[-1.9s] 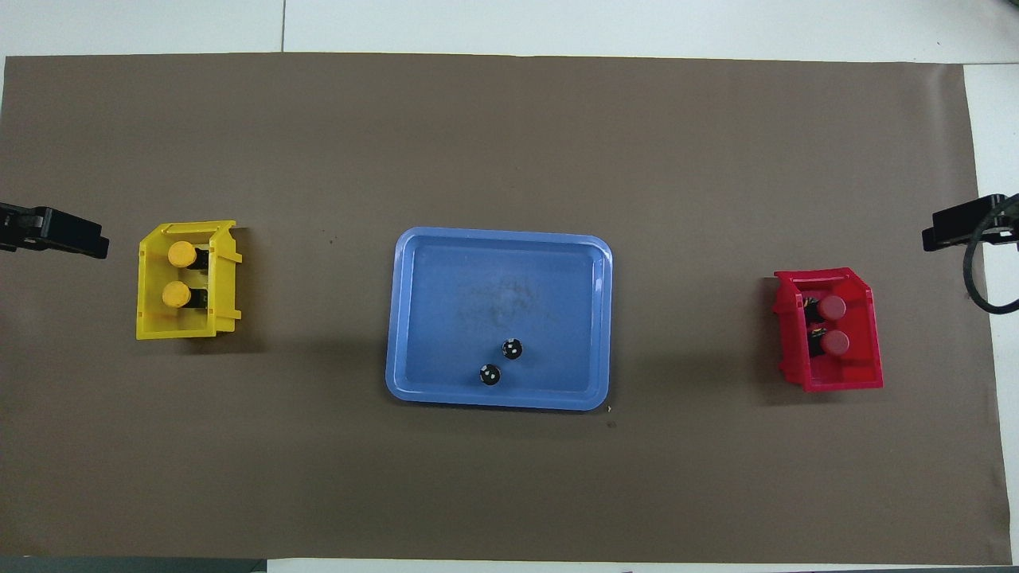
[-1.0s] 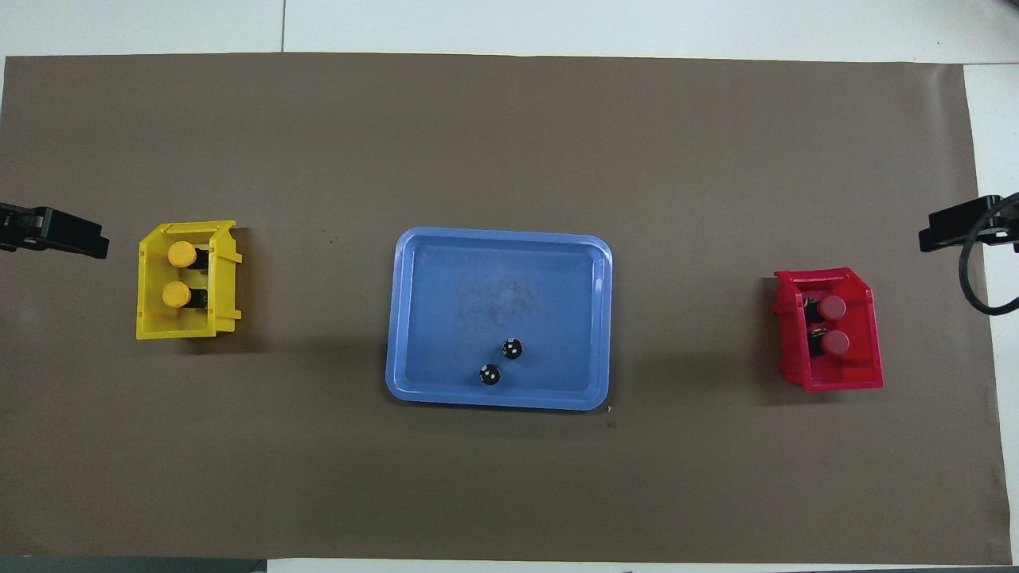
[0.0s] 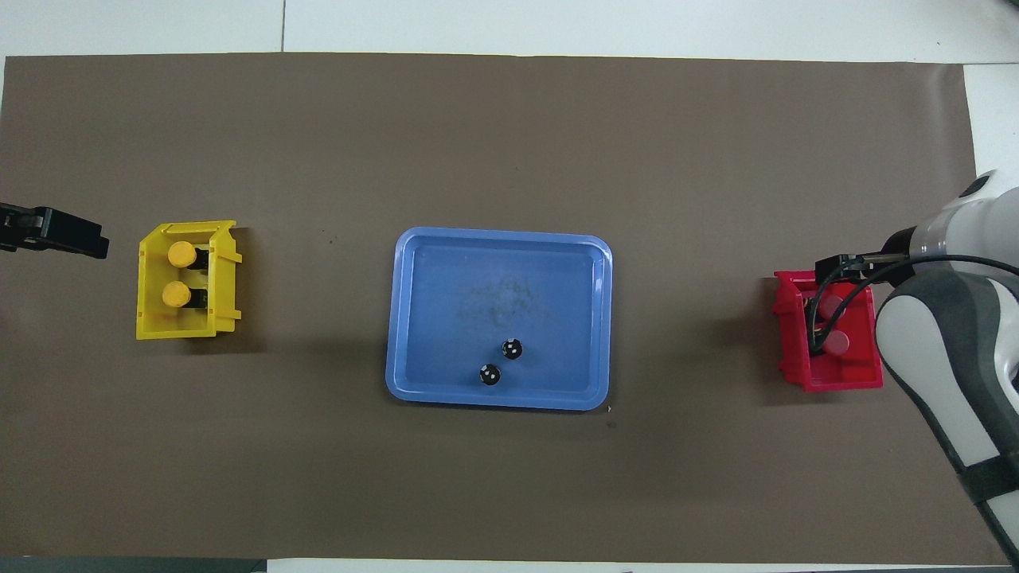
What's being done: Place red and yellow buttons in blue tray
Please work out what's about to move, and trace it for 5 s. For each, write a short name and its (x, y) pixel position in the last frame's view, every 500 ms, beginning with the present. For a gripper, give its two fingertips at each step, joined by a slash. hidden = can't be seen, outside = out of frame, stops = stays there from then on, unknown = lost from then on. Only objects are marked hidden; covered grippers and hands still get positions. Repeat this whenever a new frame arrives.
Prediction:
red push button: (826, 307) (826, 307) (826, 307) (828, 304) (832, 295) (823, 265) hidden hidden (511, 269) stops
yellow push button: (188, 255) (188, 255) (188, 255) (188, 255) (188, 255) (188, 255) (188, 255) (188, 255) (188, 255) (188, 255) (238, 245)
robot's left gripper: (96, 247)/(11, 241) (96, 247)/(11, 241) (96, 247)/(11, 241) (96, 247)/(11, 241) (96, 247)/(11, 241) (96, 247)/(11, 241) (103, 244)/(19, 238) (162, 235)/(102, 232) (187, 237)/(144, 237) (196, 253)/(156, 252) (162, 232)/(134, 232)
robot's right gripper: (873, 275)/(820, 276) (855, 289)/(810, 291) (848, 296)/(806, 298) (849, 301)/(809, 303) (841, 302)/(816, 303) (851, 248)/(821, 250) (574, 260)/(545, 256) (521, 265)/(495, 261) (540, 251)/(490, 243) (787, 254)/(729, 256) (880, 322)/(829, 327)

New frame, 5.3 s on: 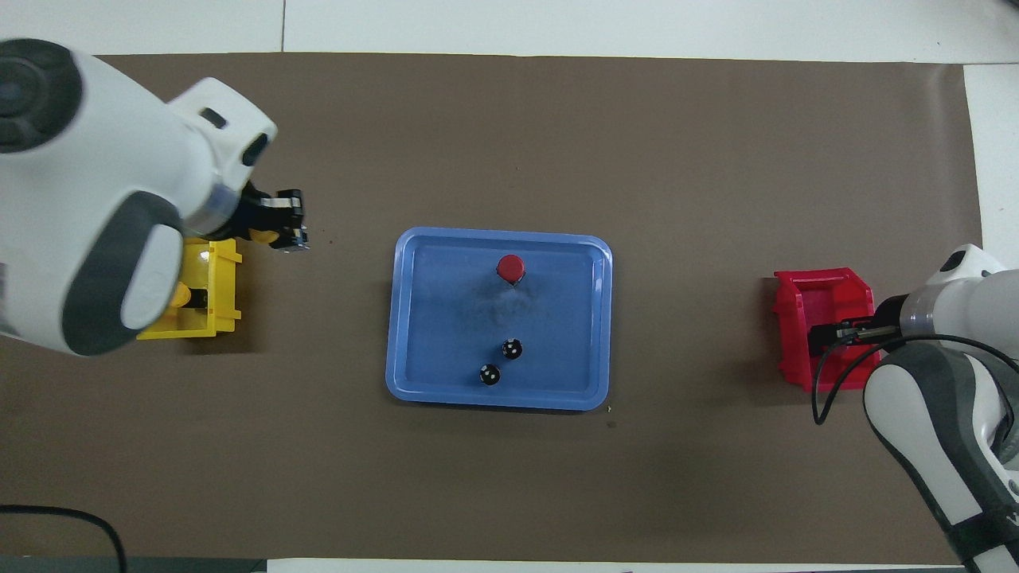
red push button: (830, 342) (830, 342) (830, 342) (830, 342) (835, 316) (715, 276) (599, 266) (572, 275) stops
yellow push button: (277, 237) (439, 285) (466, 293) stops
robot's left gripper: (254, 219)/(221, 223) (436, 279)/(409, 283) (464, 291)/(439, 296) (463, 283)/(439, 289) (474, 281)/(427, 293) (358, 262)/(292, 268) (211, 243)/(147, 249) (191, 270)/(133, 277) (199, 284)/(148, 289) (191, 284)/(146, 289) (189, 286)/(152, 290)
robot's right gripper: (863, 328)/(816, 333) (858, 329)/(815, 334) (856, 333)/(817, 338) (847, 341)/(814, 346) (858, 324)/(834, 328) (766, 256)/(737, 257) (585, 270)/(560, 267) (585, 277)/(562, 274) (593, 281)/(556, 276) (693, 228)/(628, 211) (922, 245)/(840, 235)

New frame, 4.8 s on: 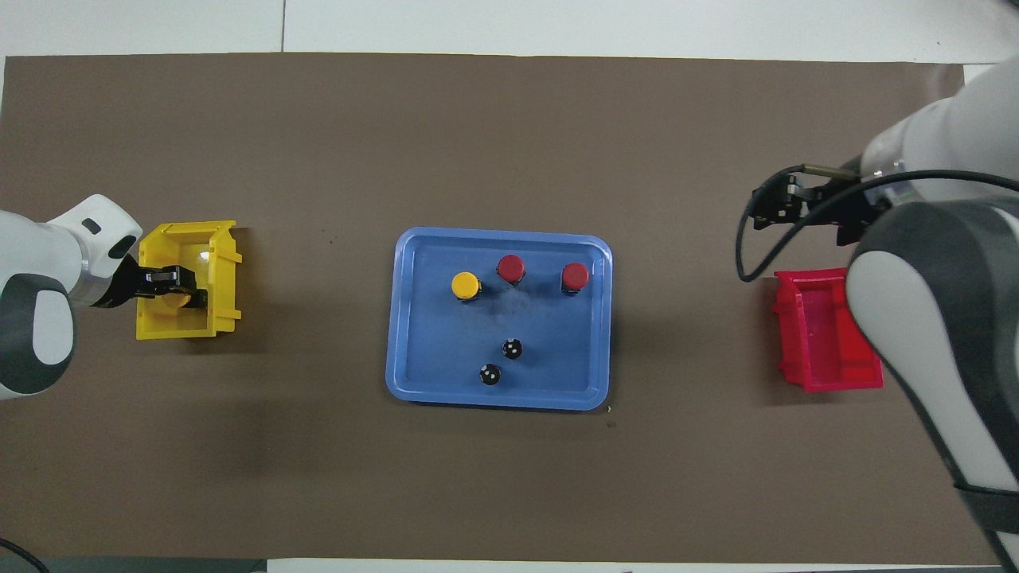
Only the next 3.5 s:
yellow push button: (183, 294) (183, 293) (181, 260) (395, 292) (423, 282) stops
robot's left gripper: (189, 285)/(149, 289) (185, 285)/(159, 288) (241, 251)/(208, 253) (404, 280)/(377, 281) (428, 269)/(402, 271) (431, 268)/(398, 270) (386, 259)/(319, 266) (172, 263)/(90, 257)
robot's right gripper: (828, 234)/(753, 219) outside/(947, 252) outside/(938, 256) (1017, 256)/(932, 258) (990, 253)/(904, 258) stops

